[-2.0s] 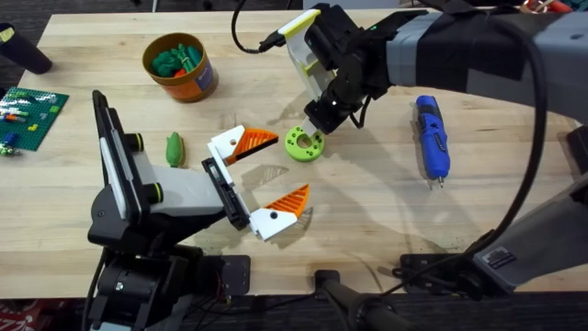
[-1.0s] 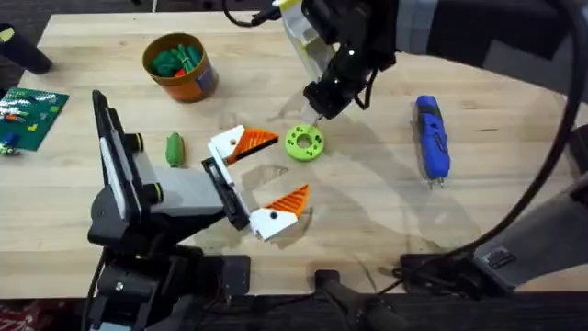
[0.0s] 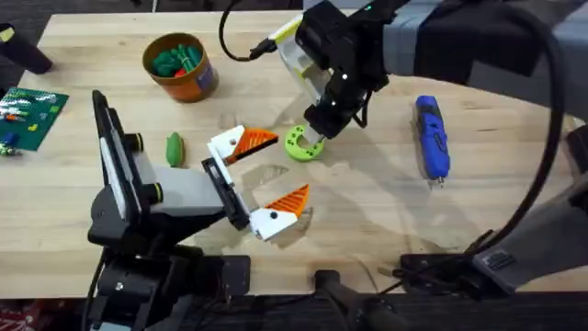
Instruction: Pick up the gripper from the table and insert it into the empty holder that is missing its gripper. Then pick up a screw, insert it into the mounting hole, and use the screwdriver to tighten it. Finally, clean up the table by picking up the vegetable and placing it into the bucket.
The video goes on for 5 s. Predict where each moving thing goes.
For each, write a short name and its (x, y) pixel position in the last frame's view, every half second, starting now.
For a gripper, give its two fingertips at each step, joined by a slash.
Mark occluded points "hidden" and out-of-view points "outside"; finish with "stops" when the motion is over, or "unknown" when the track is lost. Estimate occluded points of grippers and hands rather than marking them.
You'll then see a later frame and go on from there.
right gripper: (311, 143)/(317, 146) (311, 143)/(316, 146) (310, 143)/(315, 147) (310, 145)/(315, 148) (310, 145)/(314, 148) (310, 145)/(314, 148) (311, 145)/(314, 148) (311, 143)/(314, 145) (311, 136)/(314, 138) (311, 110)/(313, 112) (331, 78)/(334, 79)

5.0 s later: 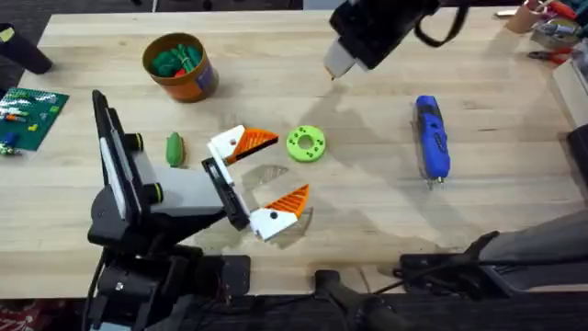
right gripper: (331, 78)/(334, 79) (302, 86)/(305, 88) (278, 110)/(281, 112) (254, 134)/(256, 135) (235, 153)/(237, 154) (236, 154)/(239, 155) stops

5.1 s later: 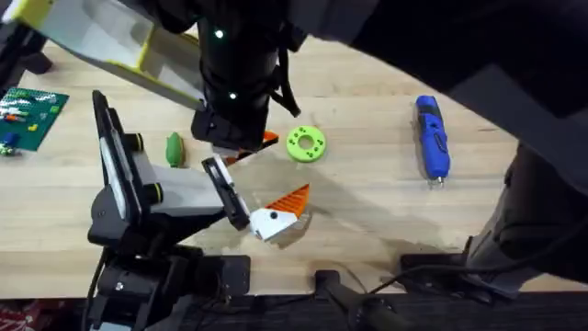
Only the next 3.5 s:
right gripper: (234, 158)/(237, 159) (237, 159)/(240, 160) (237, 159)/(239, 159) (236, 158)/(239, 159) (235, 158)/(238, 159) (235, 158)/(237, 159) (230, 159)/(238, 161) (221, 160)/(239, 165)

